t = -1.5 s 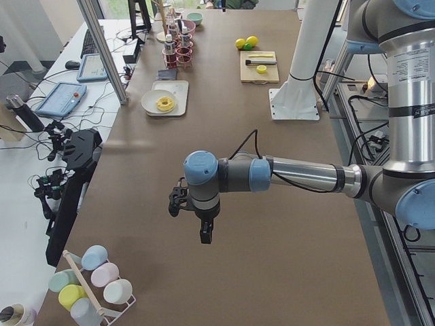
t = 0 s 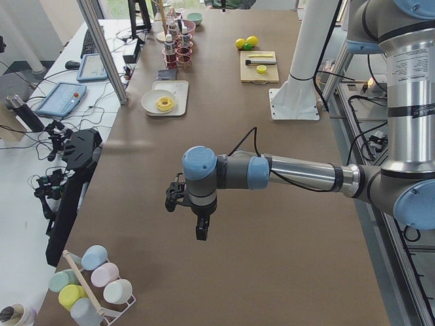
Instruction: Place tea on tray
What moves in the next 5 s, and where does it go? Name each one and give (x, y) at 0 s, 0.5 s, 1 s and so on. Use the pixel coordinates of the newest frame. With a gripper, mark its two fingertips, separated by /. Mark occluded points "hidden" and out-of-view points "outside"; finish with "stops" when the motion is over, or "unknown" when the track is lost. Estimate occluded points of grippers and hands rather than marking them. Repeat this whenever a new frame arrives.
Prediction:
robot's left gripper: (202, 236)/(207, 212) (193, 232)/(200, 208) (187, 219)/(196, 196) (179, 207)/(191, 186) (177, 200)/(189, 179) stops
robot's right gripper: (226, 14)/(226, 7) (225, 13)/(225, 7) (220, 9)/(219, 3) (210, 14)/(208, 9) (200, 28)/(199, 21) (193, 31)/(193, 24) (187, 33)/(187, 28) stops

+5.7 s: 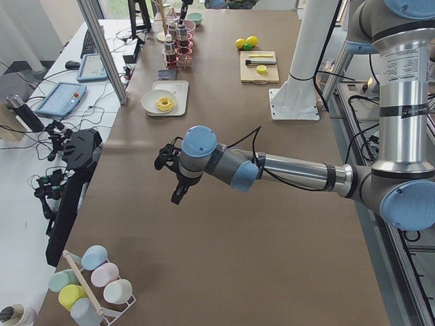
tea bottle with white cap: (182, 37) (183, 31) (183, 25) (189, 43) (196, 62) (205, 78) (213, 91) stops
robot's left gripper: (178, 200)/(190, 180) (178, 199)/(190, 179) (178, 199)/(190, 179) (178, 198)/(190, 178) (179, 198)/(191, 178) (180, 197)/(191, 177) (180, 197)/(191, 176) (180, 196)/(191, 176) (180, 196)/(192, 176) (176, 180)/(186, 160) (180, 128)/(187, 111)
robot's right gripper: (181, 23)/(181, 21) (183, 12)/(183, 10) (181, 6)/(182, 4) (184, 28)/(185, 26) (197, 53)/(198, 50) (208, 72)/(209, 69) (210, 77)/(211, 74) (210, 77)/(211, 74) (210, 80)/(211, 73) (203, 72)/(205, 63) (199, 56)/(199, 48)

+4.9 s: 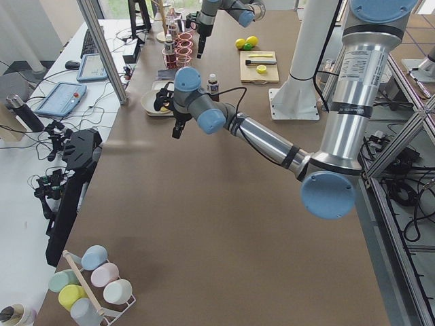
tea bottle with white cap: (213, 93) (213, 93) (213, 93) (213, 93) (213, 93) (213, 93) (213, 93) (213, 93) (213, 93) (213, 92) (208, 83)
robot's left gripper: (178, 137)/(185, 120) (191, 101)/(195, 86) (207, 85)/(209, 74) (212, 84)/(214, 72) (212, 84)/(215, 74) (214, 84)/(216, 74) (214, 84)/(216, 75) (213, 82)/(214, 73) (211, 82)/(213, 74) (211, 80)/(212, 75) (208, 69)/(209, 65)
robot's right gripper: (199, 59)/(200, 51) (198, 47)/(197, 40) (200, 35)/(199, 29) (204, 31)/(202, 25) stops

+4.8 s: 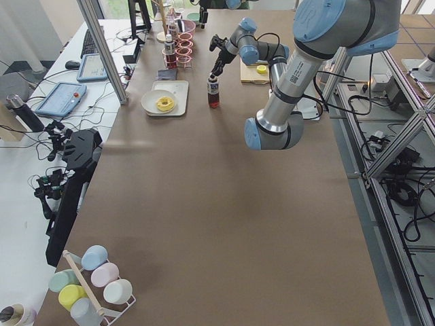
tea bottle with white cap: (213, 92) (203, 74) (188, 70) (173, 67) (167, 67) (168, 68) (169, 69) (169, 71) (169, 73) stops
robot's left gripper: (211, 75)/(212, 71) (201, 60)/(202, 56) (179, 48)/(179, 44) (165, 50)/(165, 47) (162, 57)/(162, 54) (164, 60)/(165, 57) (166, 56)/(167, 53) (166, 57)/(167, 54) (166, 60)/(166, 57) (164, 59)/(166, 53) (161, 53)/(165, 42)
robot's right gripper: (203, 30)/(202, 24) (204, 30)/(202, 24) (204, 29)/(202, 24) (208, 25)/(207, 20) (214, 23)/(213, 17) stops

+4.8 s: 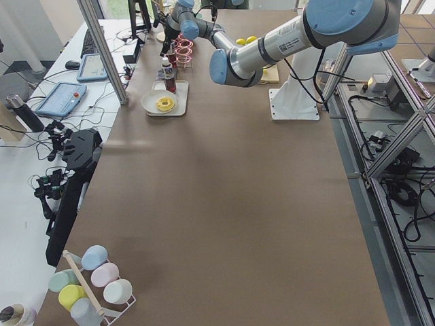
robot's left gripper: (162, 56)/(165, 46) (167, 55)/(171, 44) (170, 83)/(177, 71) (157, 142)/(170, 129) (182, 199)/(193, 180) (204, 241)/(213, 218) (209, 262)/(217, 238) (210, 265)/(218, 241) (214, 269)/(222, 245) stops
robot's right gripper: (214, 22)/(214, 16) (216, 22)/(215, 16) (220, 19)/(219, 13) (220, 14)/(218, 8) stops

